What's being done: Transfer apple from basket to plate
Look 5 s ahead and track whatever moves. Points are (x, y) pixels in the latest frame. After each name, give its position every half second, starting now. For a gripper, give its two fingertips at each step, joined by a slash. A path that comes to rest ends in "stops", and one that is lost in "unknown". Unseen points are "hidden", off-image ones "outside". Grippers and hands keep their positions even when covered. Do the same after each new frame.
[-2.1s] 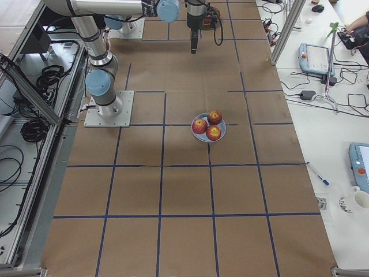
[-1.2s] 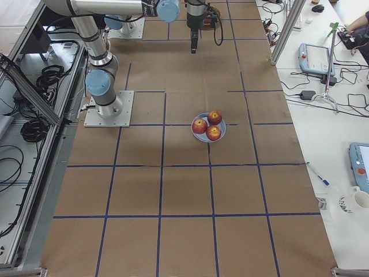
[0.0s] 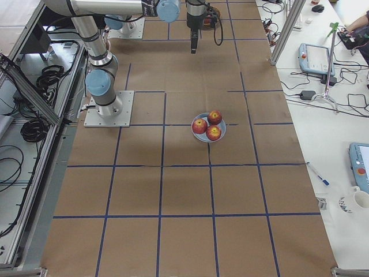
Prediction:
robot's left gripper: (190, 1)/(188, 10) outside/(189, 8) outside/(193, 2) outside/(201, 7) (208, 7)/(205, 14) (208, 14)/(204, 21) (208, 18)/(205, 25) (208, 21)/(205, 26) (209, 20)/(207, 24) (208, 20)/(207, 25) (204, 37)/(204, 42)

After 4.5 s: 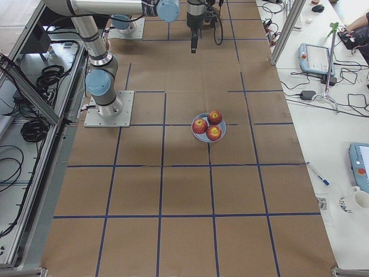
robot's left gripper: (208, 21)/(206, 26) (204, 38)/(204, 43) (205, 56)/(205, 62) (206, 58)/(206, 65) (206, 59)/(206, 66) (207, 56)/(207, 65) (211, 33)/(212, 42) (203, 2)/(203, 10) outside outside/(196, 0) outside/(196, 3)
robot's right gripper: (194, 42)/(193, 53) (194, 42)/(193, 53) (194, 42)/(193, 54) (194, 42)/(193, 54) (194, 42)/(193, 54) (194, 42)/(193, 54) (194, 42)/(193, 53) (194, 42)/(193, 53) (198, 38)/(196, 49) (202, 37)/(201, 46) (205, 43)/(203, 52)

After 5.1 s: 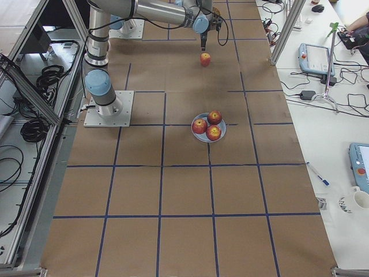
red-yellow apple: (205, 59) (205, 59) (205, 59) (208, 57) (211, 55) (211, 68) (209, 91) (208, 112) (211, 116) stops
robot's left gripper: outside/(195, 3) outside/(195, 2) outside/(195, 1) outside outside stops
robot's right gripper: (205, 44)/(203, 53) (205, 53)/(204, 62) (204, 59)/(204, 68) (207, 59)/(206, 65) (208, 53)/(208, 59) (214, 65)/(214, 72) (211, 94)/(212, 102) (207, 113)/(208, 122) (210, 116)/(211, 124) (210, 118)/(212, 127) (210, 116)/(211, 127)

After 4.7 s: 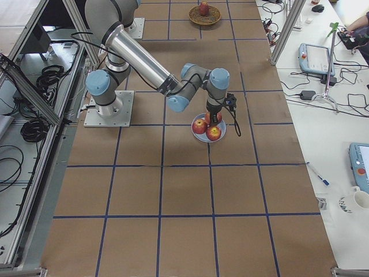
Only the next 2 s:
robot's right gripper: (210, 118)/(212, 127) (209, 112)/(211, 126) (206, 90)/(208, 104) (198, 58)/(197, 70) (192, 44)/(192, 55)

